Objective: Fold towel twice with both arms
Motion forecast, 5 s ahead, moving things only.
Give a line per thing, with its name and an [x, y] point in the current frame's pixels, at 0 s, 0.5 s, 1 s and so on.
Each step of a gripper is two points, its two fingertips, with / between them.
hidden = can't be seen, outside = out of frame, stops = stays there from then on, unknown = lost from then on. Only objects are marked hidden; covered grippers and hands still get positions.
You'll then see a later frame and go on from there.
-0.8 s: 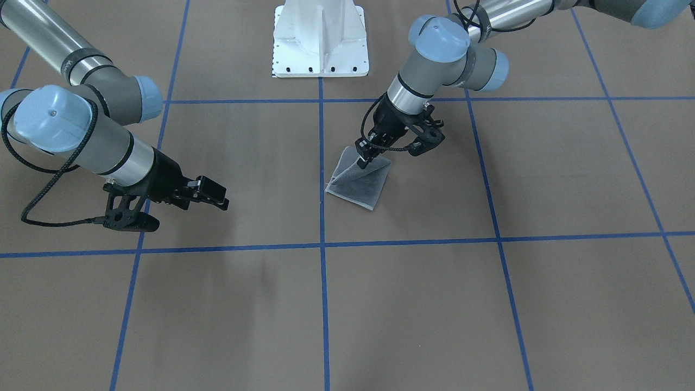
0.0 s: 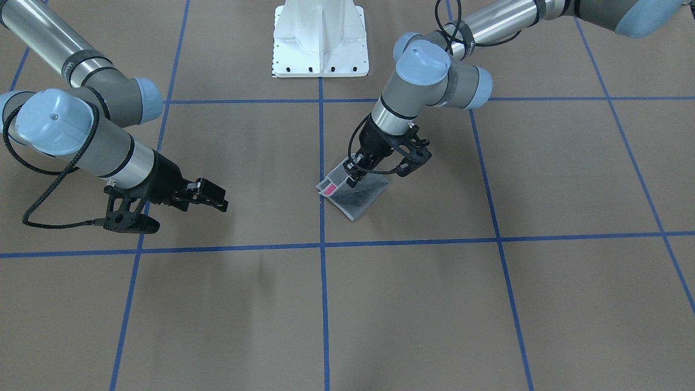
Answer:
robot's left gripper: [351, 186]/[351, 186] [355, 193]/[354, 194] [360, 189]/[342, 200] [367, 191]/[344, 206] [359, 201]/[335, 217] [367, 224]/[344, 242] [363, 231]/[341, 250] [374, 235]/[350, 256] [482, 255]/[456, 270] [621, 257]/[585, 263] outside/[662, 227]
robot's right gripper: [225, 208]/[189, 208] [226, 209]/[190, 209] [224, 211]/[188, 211] [223, 213]/[187, 212] [223, 214]/[187, 213] [222, 214]/[186, 214] [222, 214]/[186, 214] [216, 218]/[179, 218] [155, 248]/[112, 252] [46, 262]/outside outside

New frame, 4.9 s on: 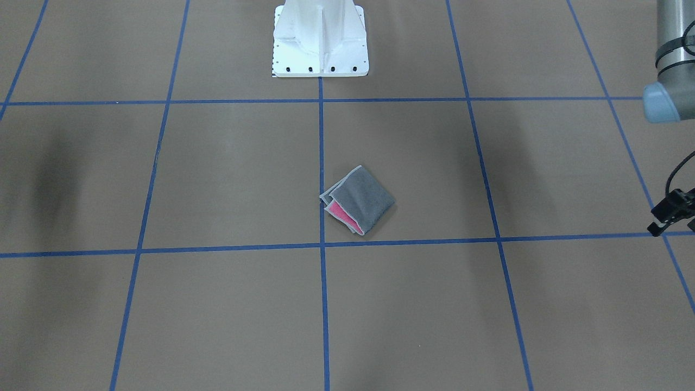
robot's left gripper: [689, 230]/[651, 233] outside outside outside outside outside outside outside stops

